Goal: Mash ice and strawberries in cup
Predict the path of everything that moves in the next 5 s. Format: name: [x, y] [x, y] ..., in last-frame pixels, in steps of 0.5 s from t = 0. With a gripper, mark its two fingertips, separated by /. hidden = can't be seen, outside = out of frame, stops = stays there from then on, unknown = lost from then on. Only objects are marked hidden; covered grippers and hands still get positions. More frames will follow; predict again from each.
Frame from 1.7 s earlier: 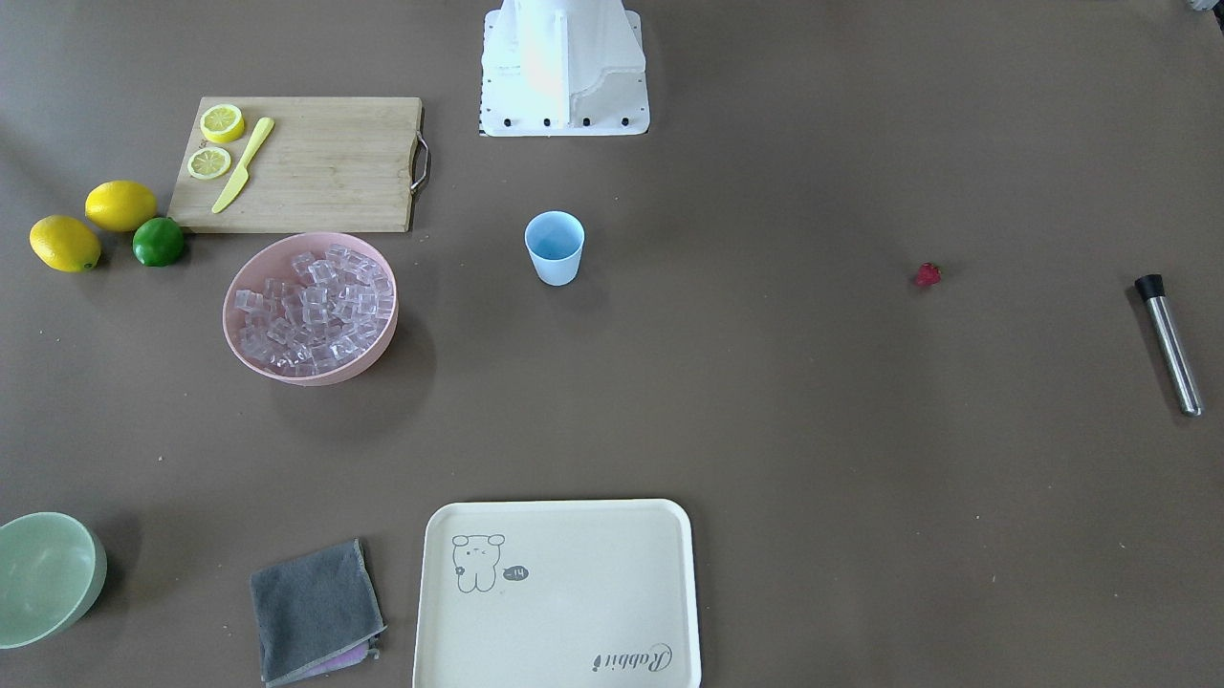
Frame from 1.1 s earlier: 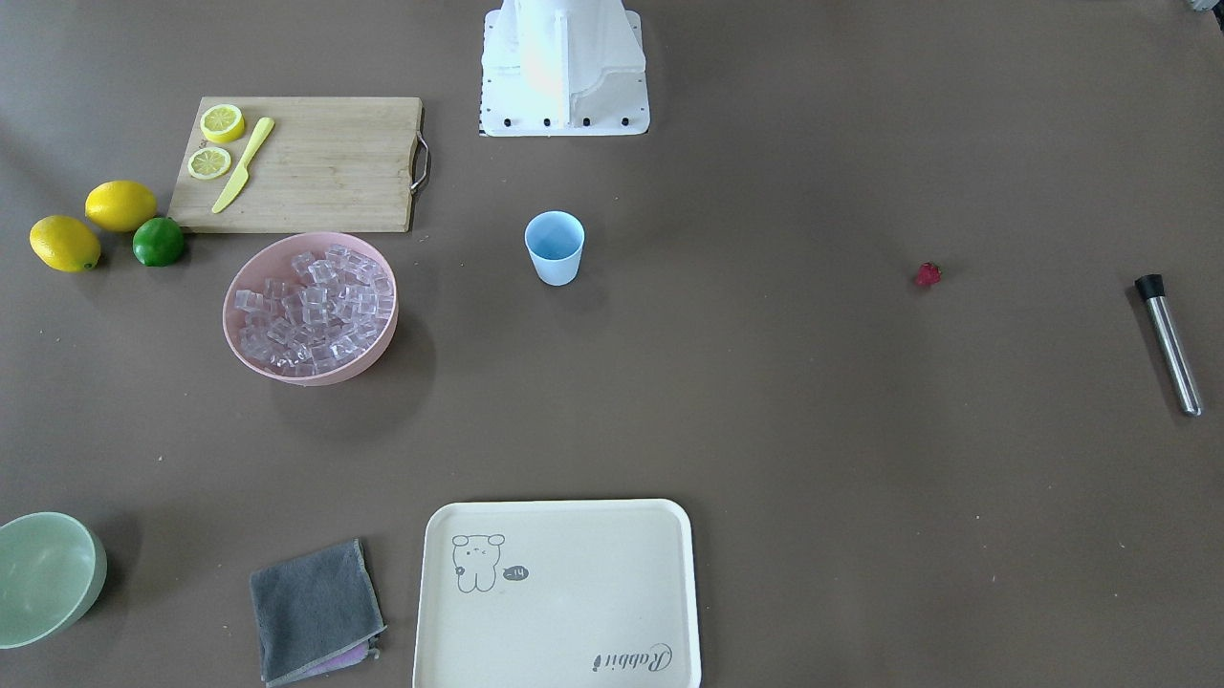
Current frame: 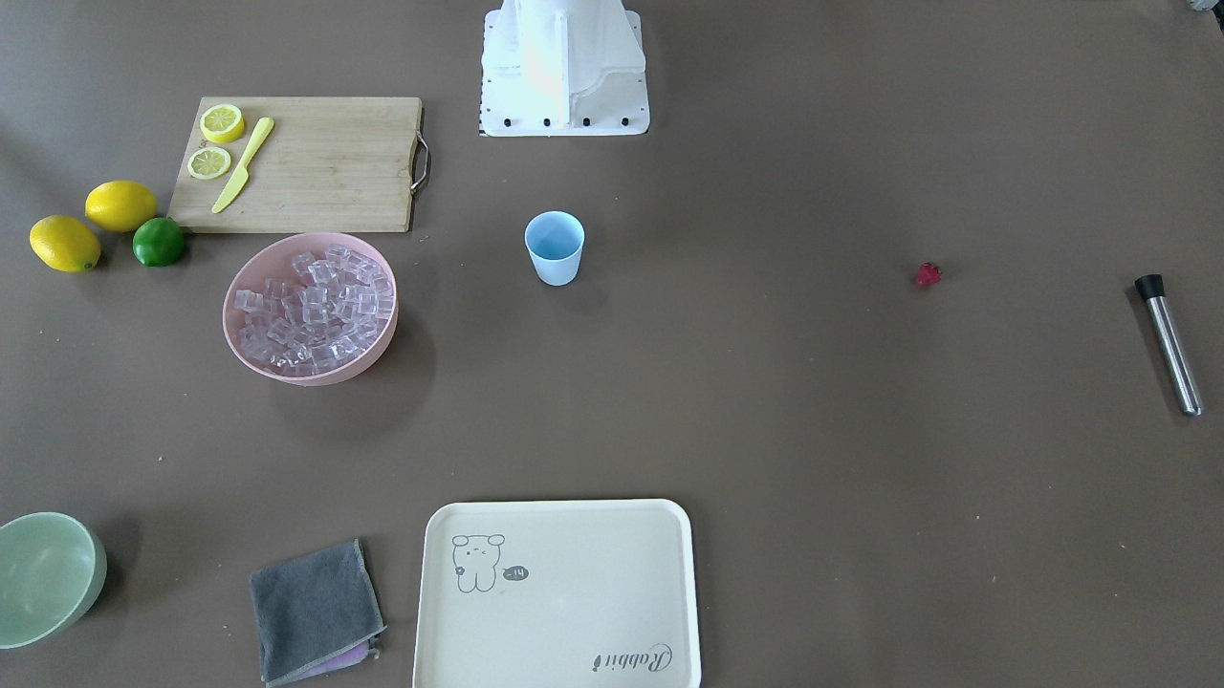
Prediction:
robot's right gripper: outside outside outside outside [90, 298]/outside [267, 294]/[185, 289] [337, 284]/[269, 278] [341, 289]/[283, 283] [335, 302]/[280, 295] stops

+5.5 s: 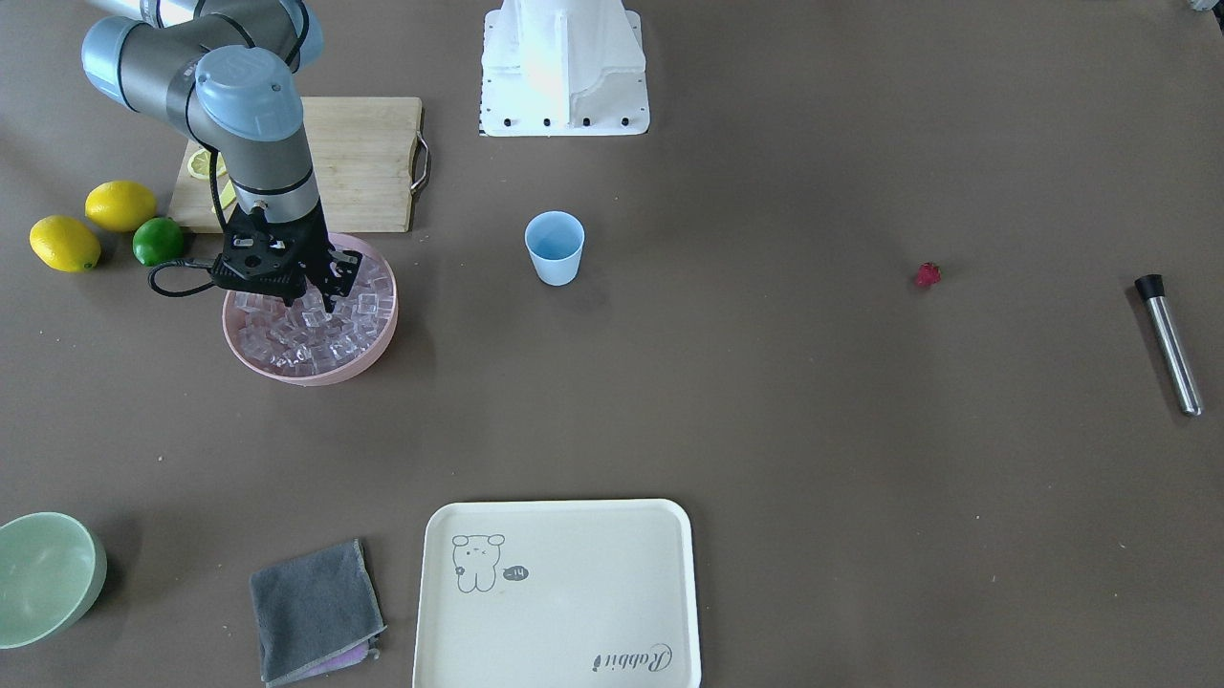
clear ice cube: [312, 300] [302, 299] [292, 298] [285, 297] [280, 294] [308, 287] [335, 279] [399, 257] [475, 230] [525, 222] [545, 235]
robot's right gripper: [333, 307]/[294, 302] [322, 308]/[302, 305] [307, 309]/[287, 306] [297, 308]/[276, 306] [295, 306]/[273, 303] [314, 302]/[291, 301] [350, 291]/[327, 291] [409, 267]/[386, 270] [495, 233]/[473, 239] [547, 219]/[527, 225] [560, 242]/[540, 249]

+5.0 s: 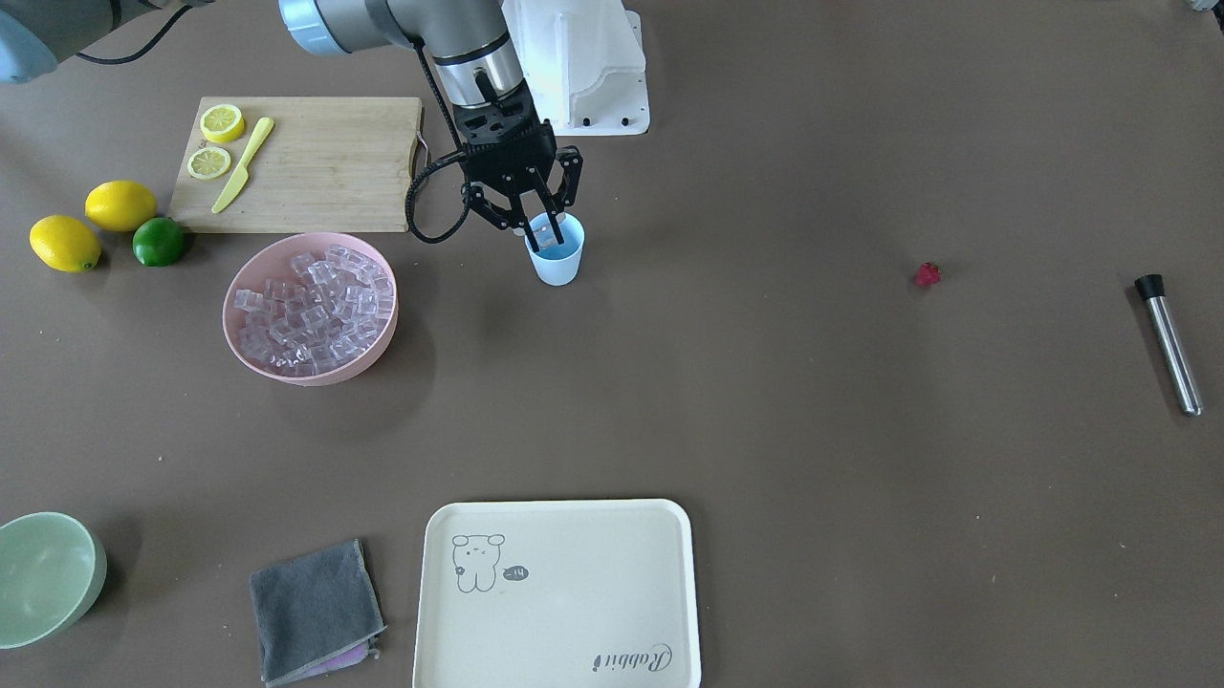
robot's right gripper: [559, 241]/[540, 248] [563, 250]/[544, 257] [563, 242]/[544, 249] [568, 233]/[550, 241] [570, 231]/[543, 242] [576, 223]/[509, 249] [540, 245]/[467, 269] [471, 268]/[392, 288] [403, 295]/[323, 307] [352, 307]/[273, 313] [328, 298]/[260, 302]

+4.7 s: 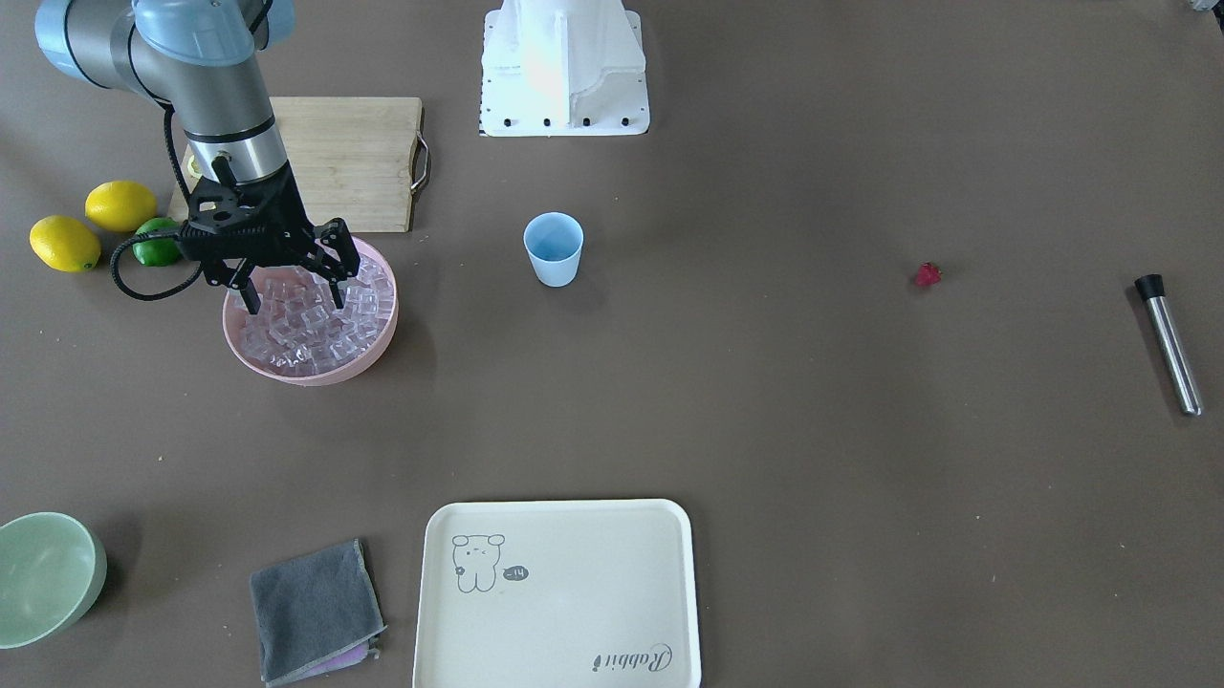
clear ice cube: [319, 273] [319, 273] [319, 273] [319, 273] [318, 273] [314, 272] [319, 275] [332, 282] [345, 289] [390, 280] [463, 257]
robot's right gripper: [340, 305]/[262, 311] [331, 292]/[268, 296] [346, 280]/[287, 284] [346, 281]/[293, 284] [344, 283]/[295, 287] [332, 284]/[304, 285] [327, 284]/[307, 285] [319, 298]/[299, 299] [342, 309]/[320, 310] [405, 302]/[382, 305] [496, 262]/[474, 268]

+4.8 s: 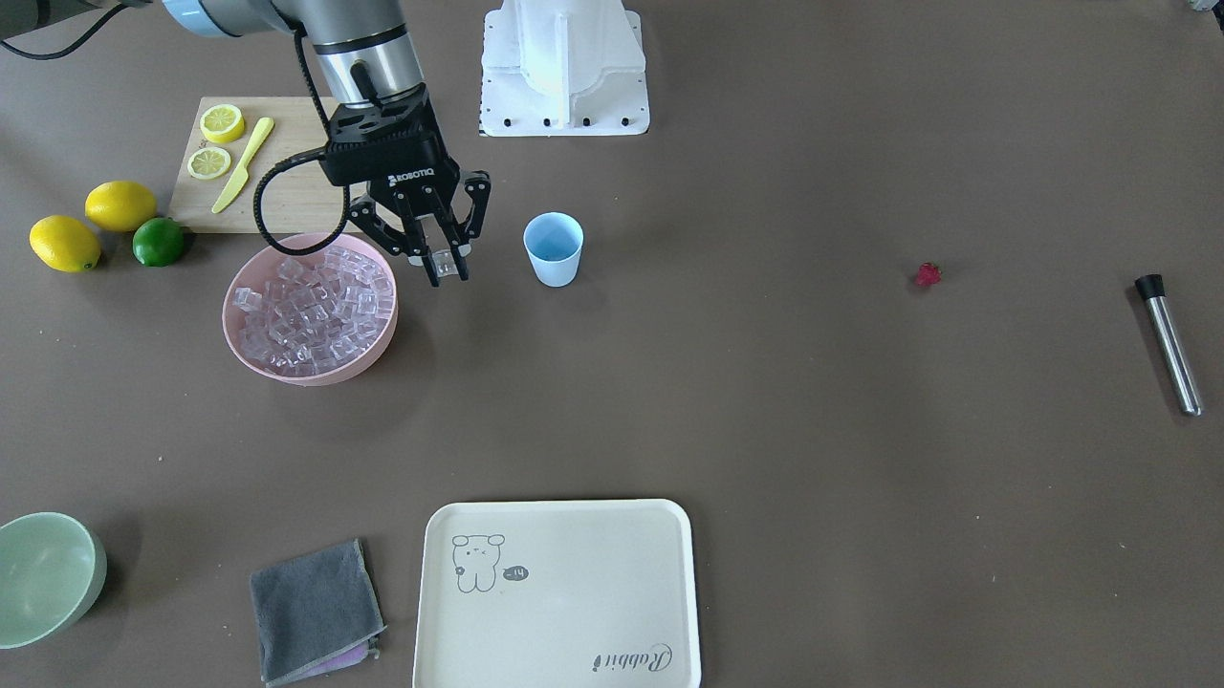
clear ice cube: [444, 264] [500, 242] [541, 227] [548, 226] [555, 226] hidden hidden hidden hidden hidden hidden
robot's right gripper: [464, 278]/[441, 283] [536, 243]/[515, 249] [559, 250]/[540, 256] [568, 248]/[550, 255] [571, 240]/[553, 246] [585, 227]/[541, 244] [593, 216]/[526, 243] [538, 243]/[463, 269] [459, 255]/[379, 277] [385, 285]/[303, 297] [336, 305]/[255, 310]

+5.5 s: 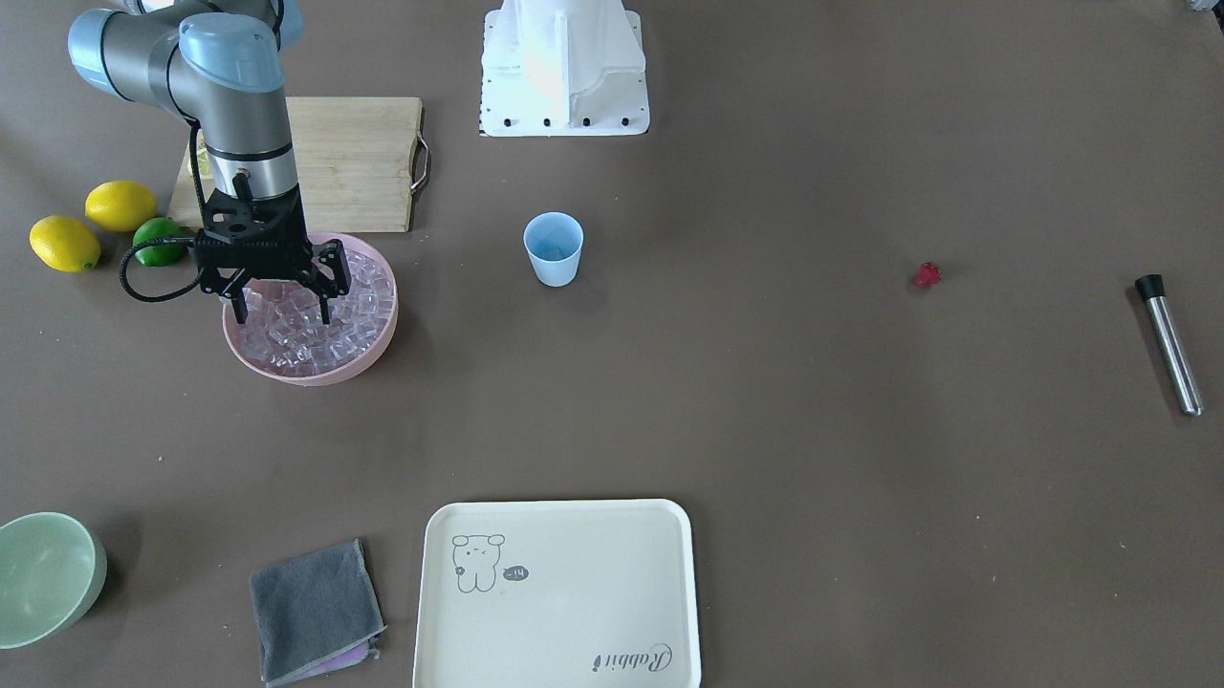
robot's right gripper: [326, 321]/[248, 321] [331, 324]/[256, 322] [332, 323]/[267, 322] [314, 327]/[310, 327] [312, 325]/[312, 325] [326, 326]/[290, 324] [353, 331]/[279, 322] [355, 336]/[282, 326] [330, 338]/[307, 335] [319, 330]/[318, 330] [313, 326]/[311, 326]

